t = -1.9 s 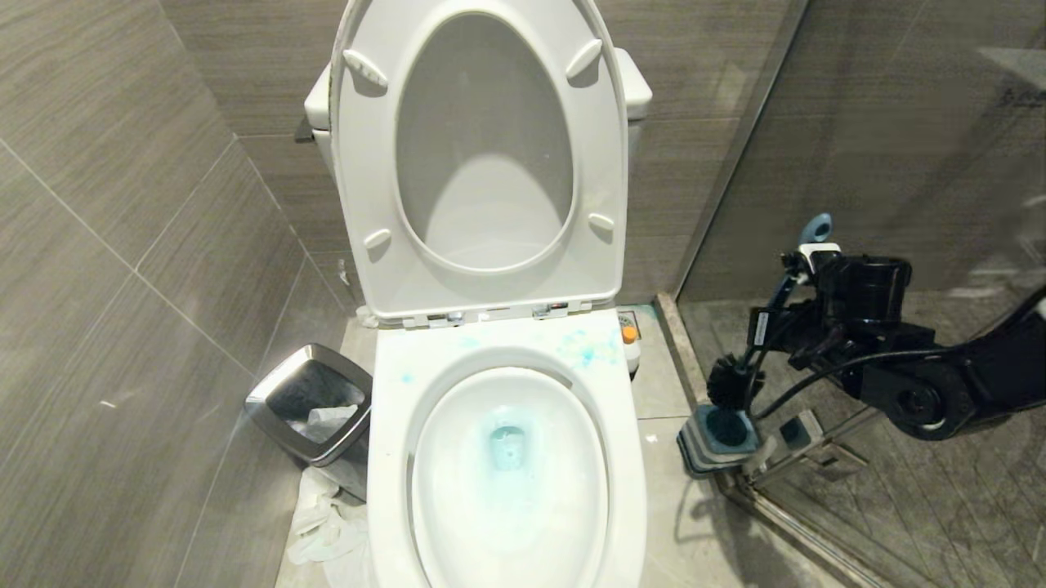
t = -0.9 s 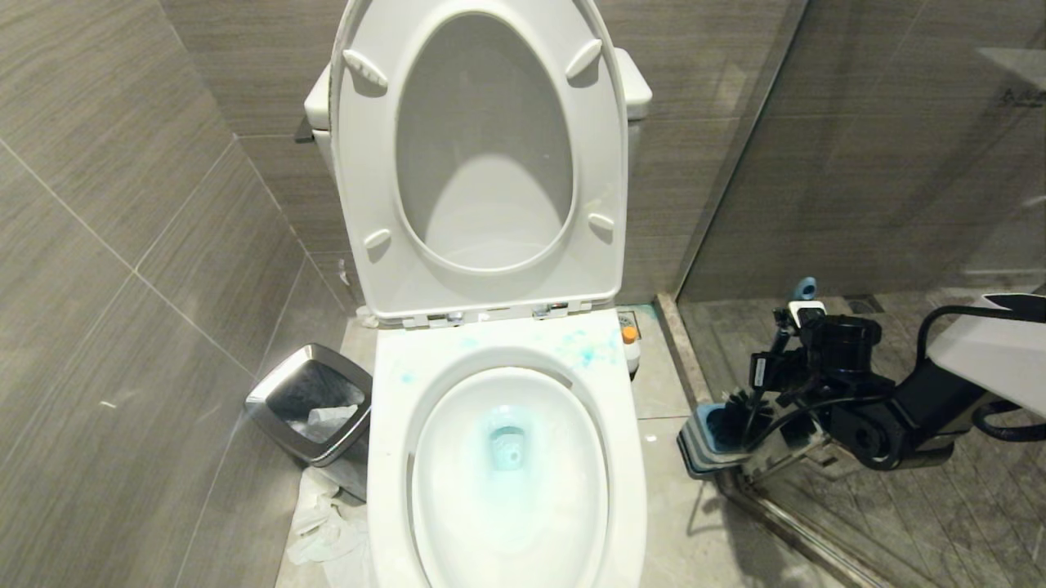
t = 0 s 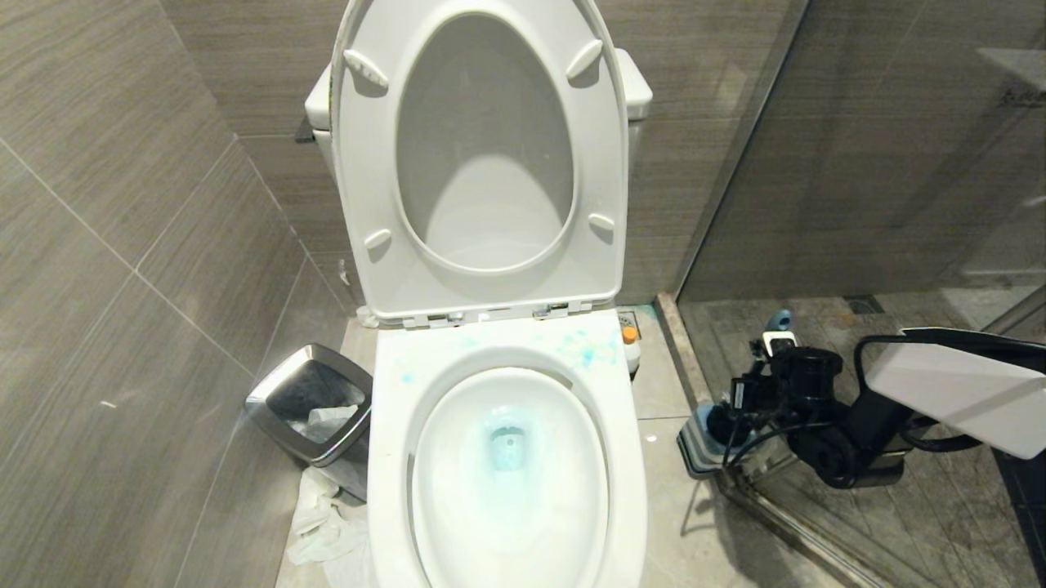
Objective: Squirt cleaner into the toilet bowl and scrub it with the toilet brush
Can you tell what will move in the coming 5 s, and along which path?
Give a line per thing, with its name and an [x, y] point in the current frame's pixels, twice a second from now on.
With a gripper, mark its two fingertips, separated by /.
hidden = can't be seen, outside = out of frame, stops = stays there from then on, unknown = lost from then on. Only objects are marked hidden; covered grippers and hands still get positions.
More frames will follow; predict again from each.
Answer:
robot's right gripper: [752, 381]/[760, 381] [754, 406]/[755, 406] [787, 448]/[788, 448] [839, 392]/[840, 392] [1025, 352]/[1028, 352] outside outside outside outside outside outside

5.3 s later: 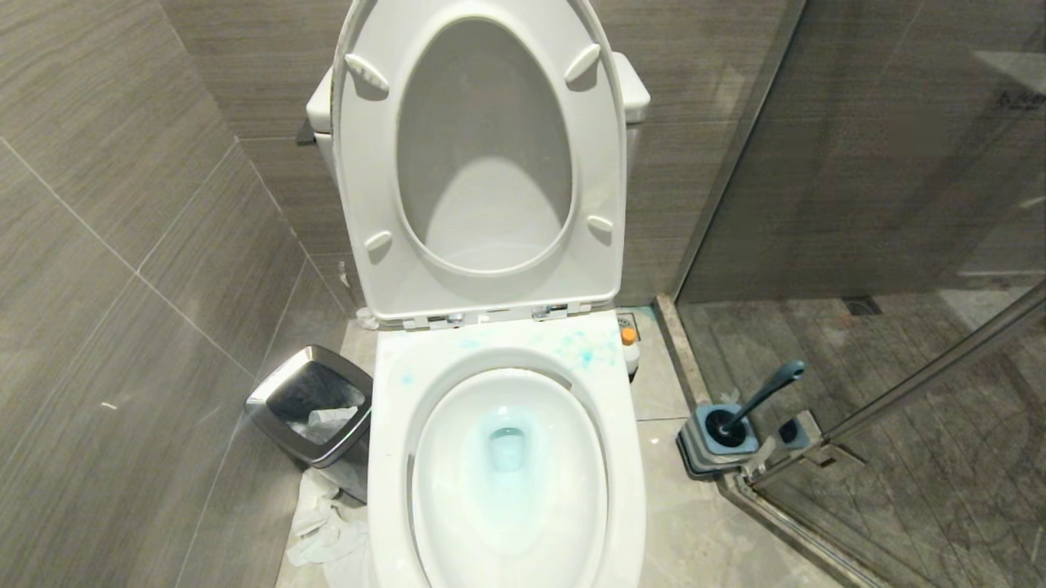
robot's left gripper: outside outside outside [180, 85]/[182, 84] [238, 72]/[240, 71] [260, 77]/[262, 76] [293, 113]/[295, 113] [319, 155]/[320, 155] [348, 174]/[350, 174] [357, 186]/[359, 186] [357, 185]/[358, 185]

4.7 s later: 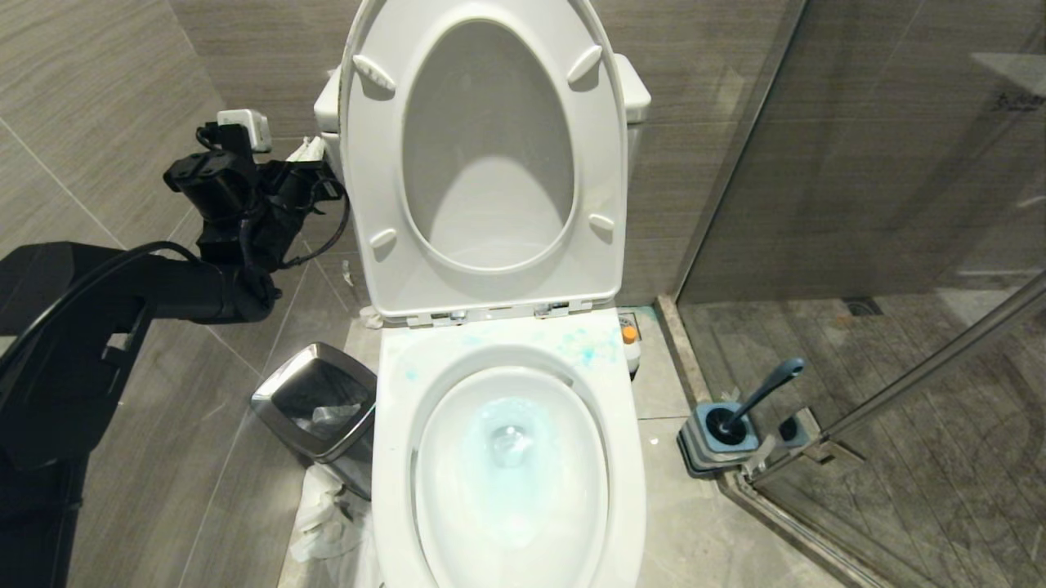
metal flush lever: [317, 147] [316, 145] [311, 138] [305, 130] [304, 129] [304, 129] [304, 129] [304, 129] [304, 130] [304, 131] hidden
robot's left gripper: [358, 186]/[359, 186] [352, 180]/[354, 180] [343, 160]/[344, 160] [313, 117]/[315, 117] [254, 48]/[256, 48] [272, 25]/[273, 24] [316, 23]/[317, 23] [328, 52]/[329, 51] [350, 66]/[352, 66] [358, 42]/[359, 41] [374, 79]/[375, 79]

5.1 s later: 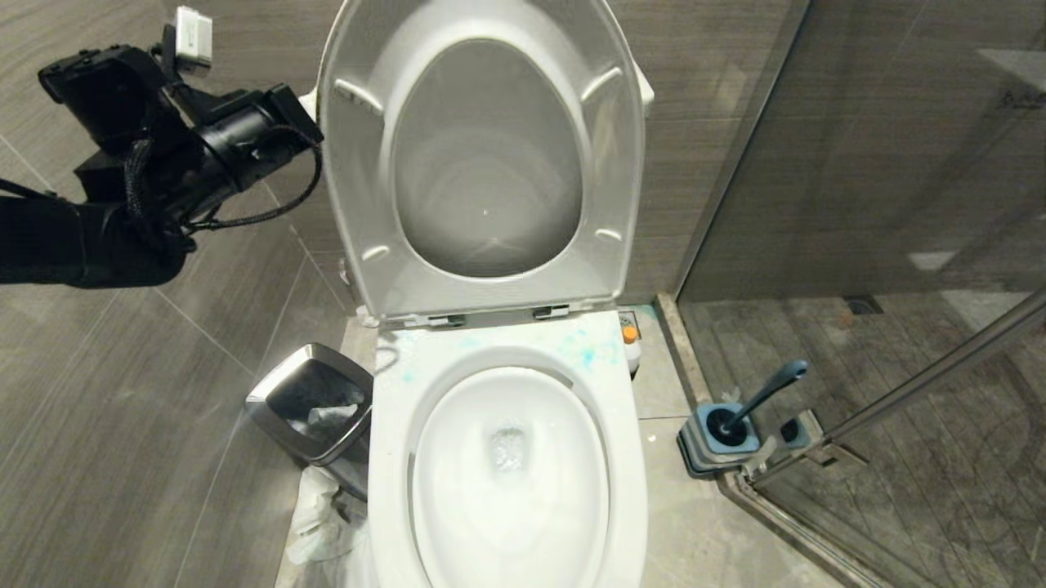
blue toilet brush: [753, 403] [753, 403] [753, 403] [753, 403] [753, 403] [753, 404] [743, 418] [737, 426] stops
metal flush lever: hidden [304, 132] [304, 132] [304, 132] [304, 132] [305, 134] [326, 162] [338, 179] stops
white toilet seat ring: [485, 155] [485, 189] [488, 267] [491, 302] [493, 331] [496, 359] [501, 374] [504, 383] [506, 395] [507, 408] [508, 434]
white toilet lid: [482, 147] [482, 171] [486, 239] [488, 258] [489, 269] [491, 281] [495, 300] [498, 315] [501, 325] [504, 341] [507, 415]
robot's left gripper: [376, 103]/[377, 102] [336, 145]/[337, 144] [309, 251]/[310, 250] [268, 298]/[270, 297] [262, 308]/[263, 307] [240, 339]/[242, 337] [234, 329]/[236, 328] [237, 335]/[239, 334] [323, 245]/[325, 244] [409, 332]/[411, 332] [429, 385]/[431, 384]

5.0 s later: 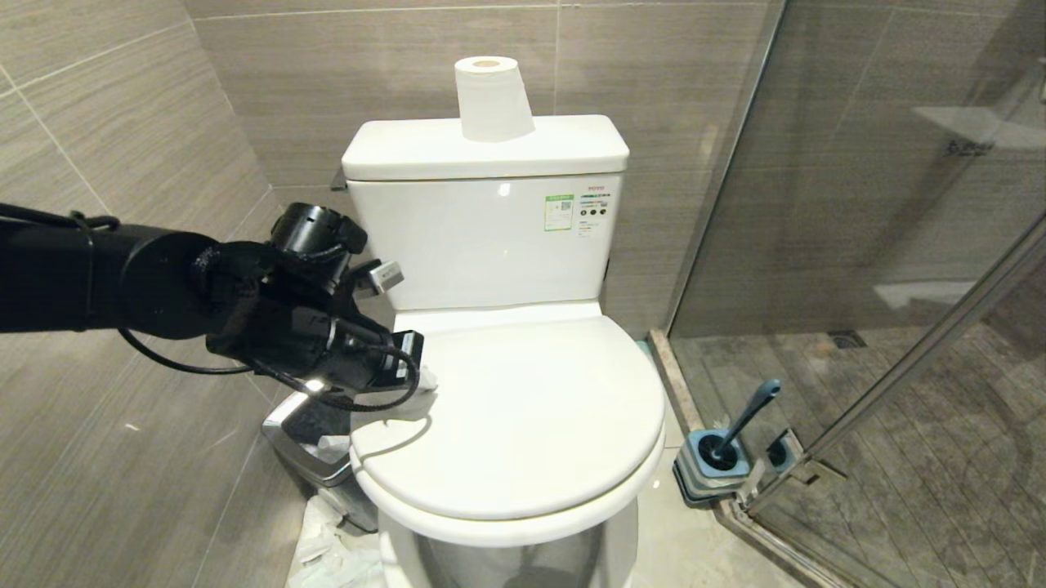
white toilet seat ring: [508, 434] [509, 448] [511, 461] [512, 472] stops
white toilet lid: [507, 415] [508, 433] [510, 451] [512, 466] stops
robot's left gripper: [429, 385]/[431, 384] [434, 409]/[436, 408] [427, 446]/[429, 445] [423, 464]/[424, 464] [407, 370]/[408, 370] [292, 277]/[294, 277] outside outside outside outside outside

